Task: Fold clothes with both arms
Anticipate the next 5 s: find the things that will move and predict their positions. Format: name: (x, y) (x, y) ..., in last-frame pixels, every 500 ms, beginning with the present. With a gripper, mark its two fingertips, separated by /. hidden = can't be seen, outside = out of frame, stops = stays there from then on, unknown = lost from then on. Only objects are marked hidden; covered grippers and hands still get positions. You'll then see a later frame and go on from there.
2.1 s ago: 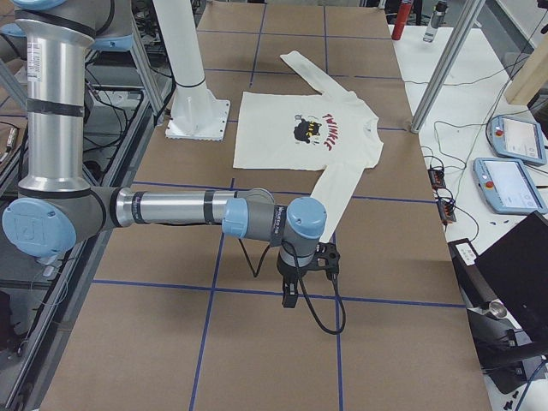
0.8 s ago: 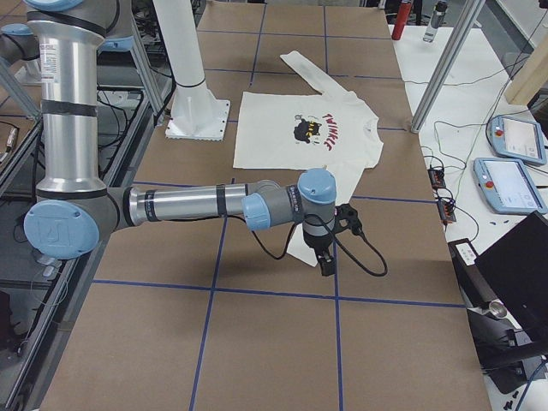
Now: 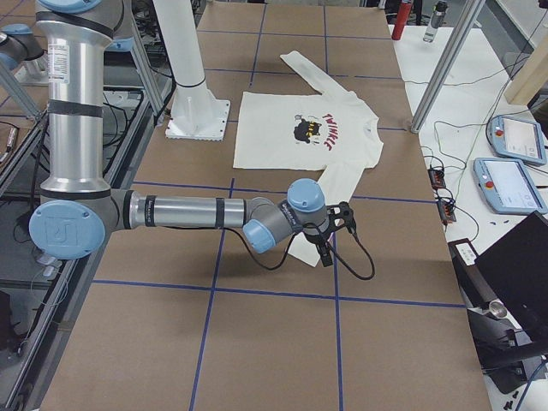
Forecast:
robot's right gripper: (320, 237)/(330, 262) (317, 240)/(321, 262) (319, 250)/(321, 268) (315, 252)/(317, 269) (314, 253)/(316, 270) (315, 257)/(316, 266) (319, 253)/(319, 253) (325, 232)/(325, 233) (343, 186)/(343, 186) (362, 126)/(362, 126) (360, 89)/(359, 89)

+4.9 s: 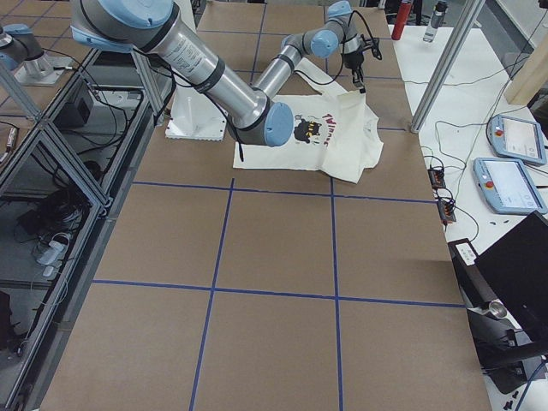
robot's left gripper: outside outside outside outside outside (322, 9)/(314, 16) (309, 27)/(301, 34) (294, 48)/(286, 55) (288, 54)/(281, 60) stops
robot's right gripper: (363, 93)/(363, 93) (348, 82)/(348, 83) (342, 76)/(342, 76) (343, 68)/(342, 78) (354, 77)/(354, 88) (354, 107)/(359, 122) (346, 142)/(355, 160) (339, 159)/(348, 178) stops

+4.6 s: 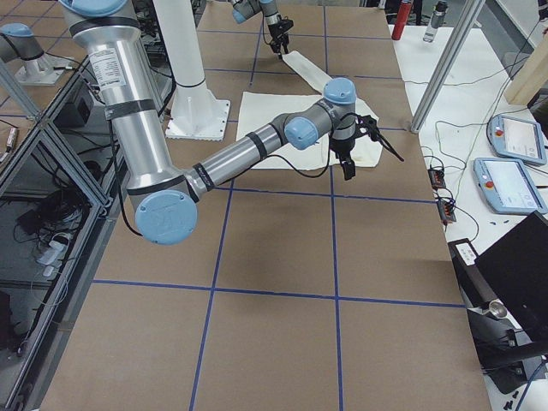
robot's left gripper: (287, 55)/(281, 61) (286, 58)/(284, 59) (290, 58)/(290, 58) (315, 57)/(315, 57) (337, 62)/(337, 62) (354, 74)/(354, 74) (344, 105)/(344, 105) (340, 124)/(339, 124) (337, 128)/(334, 132) (338, 121)/(330, 130) (330, 99)/(323, 109)
robot's right gripper: (339, 159)/(348, 179) (339, 159)/(348, 179) (338, 163)/(346, 183) (333, 182)/(340, 203) (331, 200)/(341, 221) (331, 204)/(341, 226) (332, 204)/(342, 226) (332, 203)/(342, 225) (333, 202)/(343, 224) (336, 198)/(346, 219) (330, 180)/(339, 200)

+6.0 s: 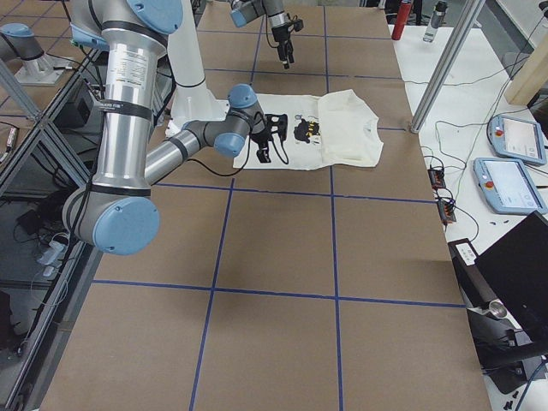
robot's left gripper: (292, 65)/(288, 70) (263, 82)/(263, 84) (251, 86)/(251, 89) (242, 91)/(242, 94) (240, 94)/(241, 96) (243, 94)/(244, 96) (246, 94)/(247, 96) (246, 96)/(247, 98) (246, 97)/(247, 97) (248, 96)/(248, 96) (251, 95)/(251, 95)
robot's right gripper: (272, 142)/(269, 162) (252, 143)/(247, 161) (249, 141)/(243, 160) (249, 141)/(243, 159) (249, 141)/(244, 160) (249, 141)/(244, 160) (250, 141)/(244, 160) (250, 141)/(245, 160) (250, 141)/(244, 160) (250, 141)/(244, 160) (245, 144)/(239, 162)

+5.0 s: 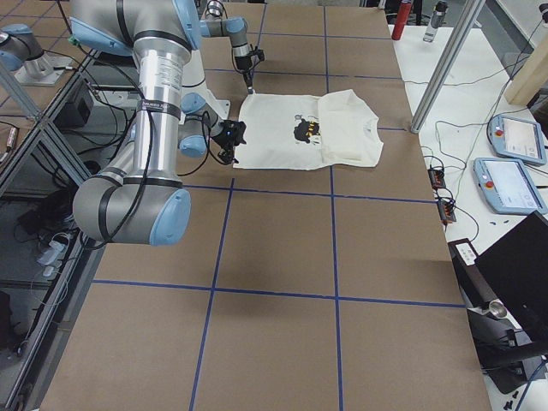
robot's left gripper: (251, 95)/(251, 95) (254, 94)/(254, 94) (254, 94)/(254, 94) (254, 94)/(254, 94) (254, 94)/(254, 94) (254, 94)/(254, 94) (254, 93)/(254, 93) (254, 93)/(254, 93) (250, 79)/(250, 79) (245, 51)/(245, 51) (280, 50)/(280, 50)
robot's right gripper: (245, 144)/(238, 162) (245, 153)/(239, 166) (243, 157)/(238, 168) (240, 158)/(236, 168) (239, 159)/(234, 170) (238, 162)/(234, 171) (237, 164)/(236, 166) (237, 164)/(236, 165) (237, 144)/(236, 145) (235, 120)/(235, 120) (266, 113)/(266, 113)

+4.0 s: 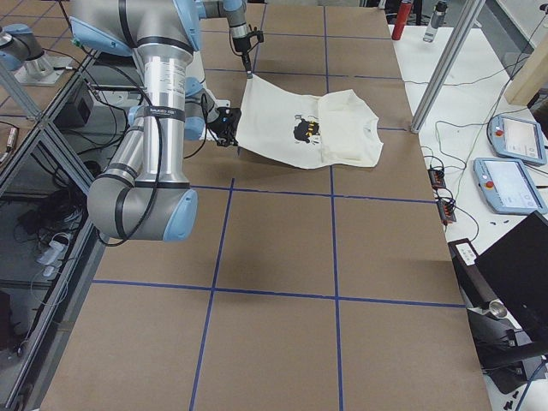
cream long-sleeve shirt: (308, 127) (311, 124) (314, 122) (317, 122) (320, 123) stops
robot's left gripper: (249, 77)/(249, 77) (246, 50)/(246, 50) (283, 50)/(283, 51) (314, 53)/(314, 53) (332, 71)/(332, 71) (340, 79)/(340, 80) (343, 84)/(343, 85) (335, 73)/(334, 80) (307, 69)/(305, 76) (295, 85)/(295, 89) (295, 90)/(294, 94)
robot's right gripper: (236, 142)/(236, 143) (236, 119)/(236, 120) (270, 112)/(269, 113) (316, 120)/(316, 120) (342, 137)/(342, 137) (350, 149)/(350, 150) (349, 152)/(349, 152) (349, 140)/(346, 150) (344, 129)/(341, 145) stops

